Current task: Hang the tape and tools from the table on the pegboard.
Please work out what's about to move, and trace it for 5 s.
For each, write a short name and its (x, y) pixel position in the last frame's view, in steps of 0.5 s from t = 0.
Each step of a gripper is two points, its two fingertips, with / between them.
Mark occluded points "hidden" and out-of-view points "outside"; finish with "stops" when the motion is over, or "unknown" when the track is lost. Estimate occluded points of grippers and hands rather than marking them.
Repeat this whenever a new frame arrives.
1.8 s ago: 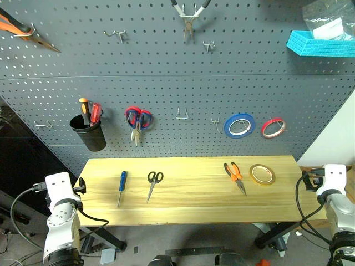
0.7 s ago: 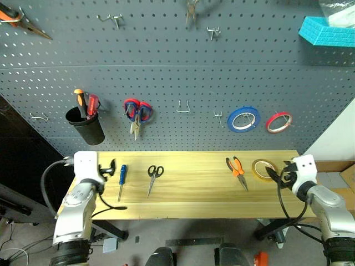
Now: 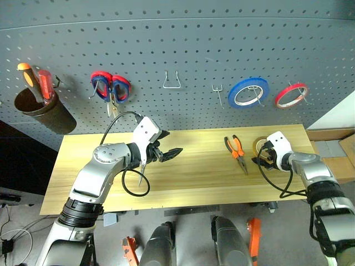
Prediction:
yellow tape roll: (265, 148) (264, 148) (269, 150) (262, 134) (237, 103) (221, 98) (215, 101) (215, 99) (214, 99) stops
left gripper: (170, 132)/(184, 149) (168, 137)/(181, 154) (167, 137)/(179, 154) (166, 134)/(178, 153) (163, 135)/(176, 154) (162, 134)/(174, 154) (164, 131)/(176, 152) (158, 140)/(169, 161) (156, 144)/(166, 165) (155, 147)/(164, 168) (154, 150)/(163, 171)
right gripper: (251, 159)/(265, 145) (254, 157)/(262, 148) (262, 161)/(267, 156) (251, 149)/(256, 144) (222, 121)/(226, 115) (206, 118)/(211, 111) (203, 119)/(208, 114) (203, 147)/(218, 132) (209, 150)/(223, 137) (217, 150)/(228, 140) (224, 150)/(232, 143)

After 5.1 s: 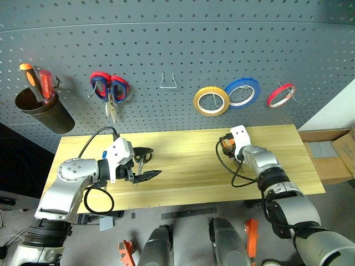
orange-handled pliers: (231, 151) (213, 145) (182, 94) (150, 45) (152, 46) (160, 61) (168, 69) (175, 78) stops
black-handled scissors: (141, 163) (141, 163) (141, 163) (141, 163) (141, 163) (140, 163) (140, 163) (139, 163) (139, 163) (139, 163) (134, 161)
left gripper: (154, 150)/(163, 171) (139, 147)/(151, 165) (126, 136)/(142, 150) (119, 122)/(139, 134) (120, 113)/(140, 125) (122, 111)/(142, 123) (122, 114)/(142, 126) (124, 135)/(144, 144) (118, 157)/(139, 163) (123, 167)/(141, 170) (127, 164)/(134, 165)
right gripper: (224, 150)/(232, 144) (203, 146)/(216, 140) (171, 99)/(190, 90) (138, 51)/(160, 41) (140, 52)/(164, 38) (149, 66)/(171, 52) (158, 76)/(184, 59) (171, 99)/(196, 80) (173, 142)/(191, 122) (167, 162)/(184, 141) (169, 164)/(186, 142)

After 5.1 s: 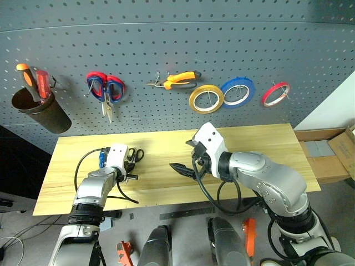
yellow tape roll: (206, 99) (209, 99) (212, 99) (213, 99) (213, 99) (211, 99) (211, 95) (210, 93) (210, 93) (214, 97) (219, 103)
orange-handled pliers: (176, 80) (178, 80) (182, 80) (183, 80) (183, 80) (181, 80) (180, 76) (178, 73) (177, 73) (183, 77) (190, 83)
black-handled scissors: (134, 161) (118, 142) (99, 116) (97, 105) (104, 103) (105, 100) (100, 96) (94, 94) (92, 94) (103, 94) (114, 96)
blue screwdriver: (102, 168) (104, 167) (106, 165) (107, 165) (106, 165) (105, 166) (103, 164) (101, 163) (91, 163) (61, 115) (27, 56)
left gripper: (128, 164)/(133, 165) (114, 146)/(120, 147) (97, 123)/(104, 124) (95, 112)/(104, 115) (102, 112)/(115, 116) (93, 148)/(115, 145) (86, 159)/(104, 158) (96, 155)/(106, 156) (87, 159)/(95, 158) (55, 110)/(66, 110) (19, 50)/(34, 50)
right gripper: (169, 164)/(186, 142) (174, 158)/(189, 134) (180, 151)/(194, 123) (182, 149)/(195, 120) (182, 149)/(195, 119) (172, 155)/(189, 133) (159, 160)/(175, 142) (152, 164)/(168, 145) (151, 155)/(169, 133) (150, 145)/(166, 118) (148, 136)/(162, 105)

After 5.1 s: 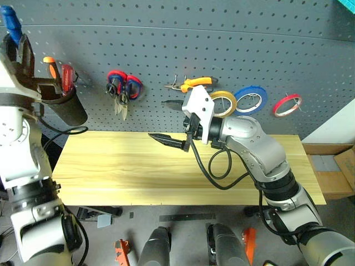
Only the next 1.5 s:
yellow tape roll: (221, 104) (214, 106) (207, 109) (201, 111)
orange-handled pliers: (192, 85) (185, 88) (180, 91) (174, 95)
black-handled scissors: (117, 96) (114, 102) (110, 108) (107, 114)
blue screwdriver: (18, 40) (33, 63) (44, 87) (55, 112)
left gripper: (9, 34)/(25, 34) (35, 48)/(57, 51) (59, 58)/(88, 64) (83, 69)/(119, 78)
right gripper: (148, 134)/(161, 102) (157, 137)/(171, 106) (168, 141)/(182, 112) (179, 145)/(194, 117)

